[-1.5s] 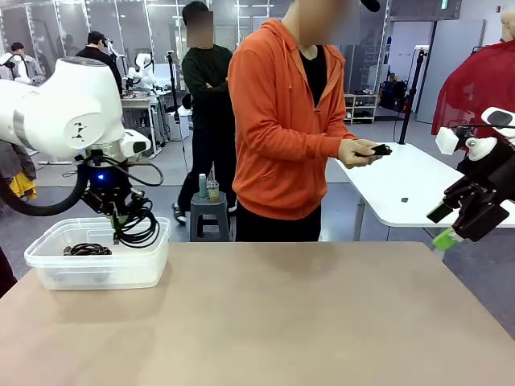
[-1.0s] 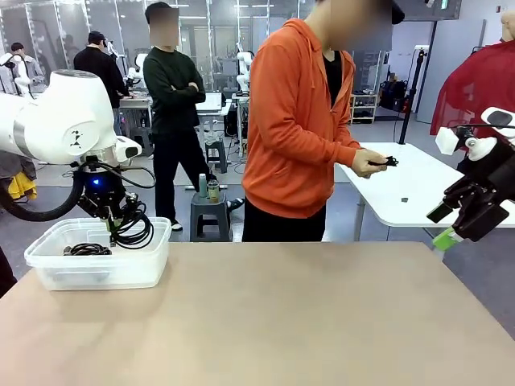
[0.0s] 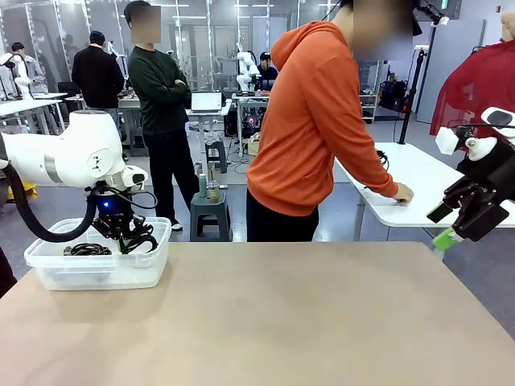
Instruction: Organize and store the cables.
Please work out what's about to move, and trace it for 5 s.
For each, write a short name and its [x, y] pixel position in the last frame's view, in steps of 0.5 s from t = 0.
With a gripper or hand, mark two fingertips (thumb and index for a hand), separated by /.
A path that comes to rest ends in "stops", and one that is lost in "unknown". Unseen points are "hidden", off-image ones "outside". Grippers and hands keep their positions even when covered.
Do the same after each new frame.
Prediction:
thin black coiled cable: [137, 244] [136, 250] [135, 256] stops
black coiled cable: [374, 163] [355, 156] [335, 149] [301, 152] [264, 157] [254, 160] [266, 162] [279, 163] [282, 164] [278, 162] [278, 162]
small gray cable tie: [405, 199] hidden hidden hidden [239, 159] [246, 162] [257, 166] [268, 168] [270, 164] [266, 161] [273, 166]
hand on the left: [406, 200]/[411, 199] [370, 177]/[371, 180] [333, 154]/[331, 161] [297, 150]/[295, 159] [260, 152]/[259, 161] [253, 155]/[250, 165] [262, 158]/[261, 169] [271, 159]/[274, 171] [273, 156]/[275, 170] [265, 155]/[269, 166] [275, 160]/[276, 168]
hand on the right: outside outside [328, 142]/[333, 158] [304, 147]/[306, 160] [274, 154]/[272, 163] [263, 160]/[264, 166] [271, 162]/[277, 168] [285, 164]/[288, 170] [287, 166]/[284, 173] [279, 164]/[277, 170] [280, 163]/[278, 170]
robot's left gripper: [127, 248]/[123, 248] [133, 252]/[118, 252] [138, 249]/[110, 248] [139, 248]/[109, 247] [139, 248]/[109, 247] [139, 247]/[109, 246] [133, 218]/[102, 215] [117, 197]/[87, 192] [111, 207]/[79, 196] [130, 209]/[107, 191] [132, 210]/[114, 192]

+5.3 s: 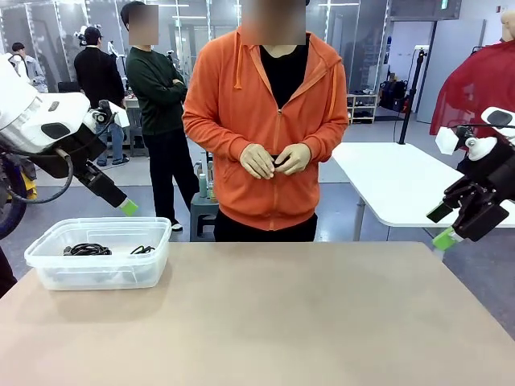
black coiled cable: [278, 162] [277, 162] [276, 162] [277, 162] [274, 158] [273, 158] [275, 154] [276, 146] [275, 124] [273, 131] [277, 142]
small gray cable tie: [273, 164] [269, 144] [273, 158] [270, 164] [268, 158] [266, 158] [265, 150] [265, 139] [269, 113] [269, 123] [273, 138]
hand on the left: [272, 161]/[274, 170] [270, 146]/[273, 154] [269, 155]/[274, 156] [269, 160]/[273, 162] [268, 156]/[266, 162] [267, 154]/[265, 161] [265, 150]/[267, 155] [264, 142]/[269, 146] [270, 117]/[274, 122] [270, 128]/[274, 132] [273, 143]/[272, 148]
hand on the right: [276, 162]/[276, 170] [275, 164]/[274, 173] [274, 164]/[272, 173] [276, 162]/[274, 170] [274, 156]/[270, 163] [269, 158]/[273, 164] [269, 148]/[272, 155] [270, 136]/[271, 141] [274, 113]/[269, 108] [272, 121]/[275, 127] [276, 136]/[280, 145]

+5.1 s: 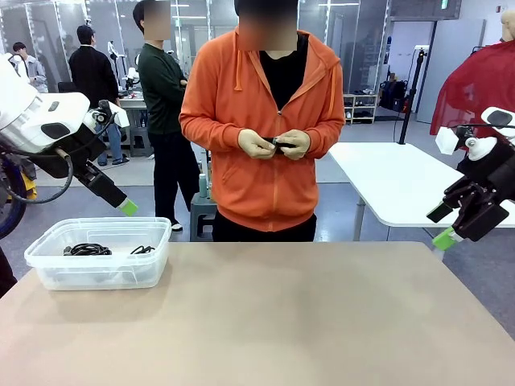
black coiled cable: [278, 145] [282, 161] [293, 179] [299, 215] [305, 251] [311, 288] [307, 295] stops
small gray cable tie: [274, 142] [282, 166] [295, 186] [307, 223] [320, 259] [333, 296] [329, 299] stops
hand on the left: [274, 146]/[272, 152] [281, 162]/[281, 172] [290, 180]/[292, 191] [268, 196]/[271, 206] [246, 212]/[250, 220] [224, 228]/[229, 234] [201, 237]/[197, 245] [215, 240]/[209, 250] [221, 237]/[216, 248] [228, 231]/[223, 241] [228, 232]/[224, 239]
hand on the right: [277, 139]/[281, 149] [286, 160]/[283, 167] [304, 179]/[301, 189] [310, 210]/[301, 222] [315, 241]/[302, 255] [321, 272]/[303, 288] [312, 238]/[309, 254] [331, 214]/[336, 220] [326, 231]/[329, 238] [322, 237]/[327, 244] [316, 239]/[321, 246]
robot's right gripper: [432, 220]/[438, 245] [432, 220]/[438, 245] [432, 220]/[438, 245] [432, 220]/[438, 245] [432, 220]/[438, 245] [432, 220]/[438, 245] [432, 220]/[438, 245] [432, 220]/[438, 245] [432, 220]/[438, 245] [433, 220]/[438, 245] [412, 243]/[392, 254]

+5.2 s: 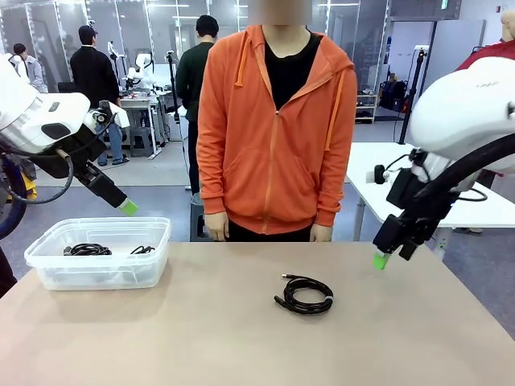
hand on the left: [227, 233]/[223, 240] [209, 234]/[205, 241] stops
hand on the right: [312, 239]/[317, 245] [295, 237]/[301, 244] [292, 237]/[298, 244] [295, 237]/[300, 244] [298, 237]/[303, 244] [296, 237]/[302, 244] [296, 237]/[302, 244] stops
robot's right gripper: [405, 259]/[378, 267] [393, 278]/[358, 282] [377, 283]/[342, 285] [370, 278]/[336, 279] [354, 268]/[320, 271] [341, 265]/[308, 267] [340, 266]/[307, 269] [340, 266]/[307, 269] [346, 278]/[311, 278] [350, 291]/[315, 289] [353, 298]/[317, 294]

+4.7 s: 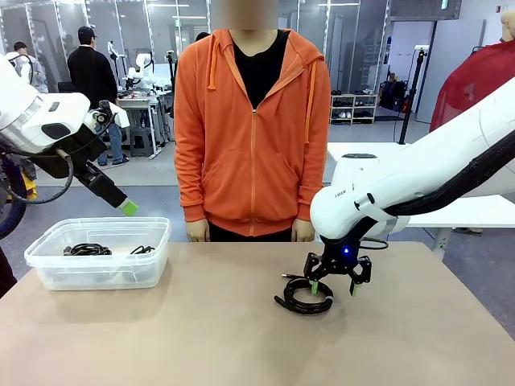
black coiled cable: [307, 295] [307, 295] [307, 295] [307, 295] [307, 295] [307, 295] [307, 295] [307, 296] [307, 296] [302, 291] [289, 278]
small gray cable tie: [329, 299] [329, 299] [329, 299] [329, 299] [329, 299] [329, 299] [329, 299] [330, 298] [330, 297] [326, 289] [313, 273]
robot's right gripper: [352, 295]/[317, 292] [354, 300]/[318, 294] [354, 303]/[318, 295] [352, 304]/[317, 295] [352, 305]/[317, 296] [350, 305]/[318, 297] [341, 304]/[324, 300] [334, 302]/[332, 302] [335, 303]/[331, 302] [333, 285]/[328, 284] [327, 255]/[322, 255]

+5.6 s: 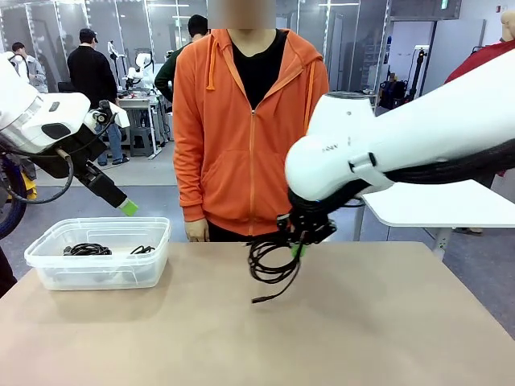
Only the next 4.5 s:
black coiled cable: [274, 262] [246, 277] [219, 291] [199, 307] [203, 313] stops
small gray cable tie: [298, 253] [271, 266] [244, 280] [224, 297] [225, 308] stops
robot's right gripper: [298, 254]/[294, 253] [247, 266]/[243, 265] [225, 282]/[221, 281] [225, 299]/[218, 298] [244, 302]/[209, 299] [250, 293]/[214, 290] [297, 266]/[263, 272] [368, 257]/[344, 271] [418, 257]/[398, 274] [412, 270]/[392, 289]

